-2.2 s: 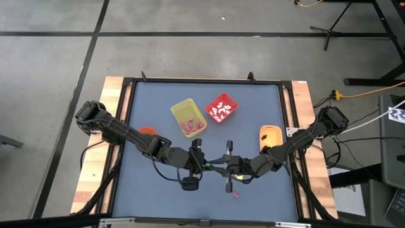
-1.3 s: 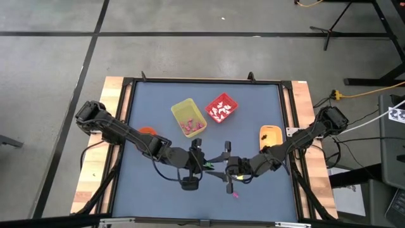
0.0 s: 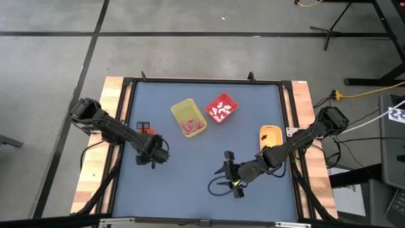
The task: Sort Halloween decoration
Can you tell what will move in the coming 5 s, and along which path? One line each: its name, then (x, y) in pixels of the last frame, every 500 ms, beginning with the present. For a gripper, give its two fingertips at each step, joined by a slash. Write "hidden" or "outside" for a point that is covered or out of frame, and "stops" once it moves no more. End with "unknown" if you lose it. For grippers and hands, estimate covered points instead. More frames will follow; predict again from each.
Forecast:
small pink decoration: hidden hidden hidden hidden hidden (235, 194) (235, 195) (235, 195) (230, 194) (220, 180) (208, 157)
robot's left gripper: (143, 140)/(143, 140) (137, 136)/(137, 140) (139, 137)/(140, 142) (140, 137)/(140, 142) (141, 138)/(142, 143) (142, 138)/(142, 143) (142, 139)/(143, 143) (142, 139)/(143, 143) (141, 139)/(142, 144) (145, 136)/(146, 141) (163, 134)/(163, 140)
robot's right gripper: (217, 183)/(215, 174) (217, 183)/(215, 174) (222, 196)/(220, 188) (231, 206)/(230, 196) (233, 203)/(233, 193) (233, 198)/(233, 189) (235, 198)/(235, 191) (236, 196)/(236, 194) (234, 196)/(234, 194) (217, 188)/(217, 186) (197, 157)/(197, 155)

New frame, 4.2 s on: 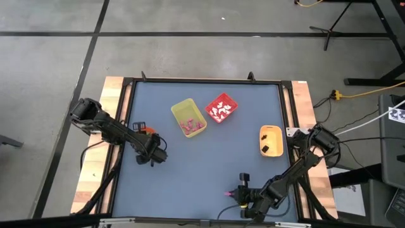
small pink decoration: (228, 194) (215, 171) (203, 148) (190, 125) stops
robot's left gripper: (139, 138)/(140, 142) (154, 137)/(154, 143) (162, 130)/(162, 136) (154, 122)/(154, 128) (148, 112)/(148, 118) (156, 119)/(156, 124) (160, 121)/(160, 126) stops
robot's right gripper: (230, 194)/(230, 192) (207, 178)/(208, 176) (194, 142)/(194, 140) (193, 125)/(193, 123) (191, 122)/(192, 121) (189, 123)/(190, 121) (189, 122)/(190, 121) (190, 120)/(191, 119) (190, 119)/(193, 114) (191, 115)/(193, 112) (201, 116)/(201, 116)

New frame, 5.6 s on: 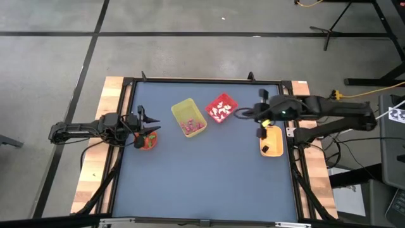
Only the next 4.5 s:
robot's right gripper: (241, 114)/(241, 114) (247, 123)/(247, 123) (254, 126)/(254, 126) (257, 125)/(257, 125) (255, 126)/(255, 126) (252, 129)/(252, 129) stops

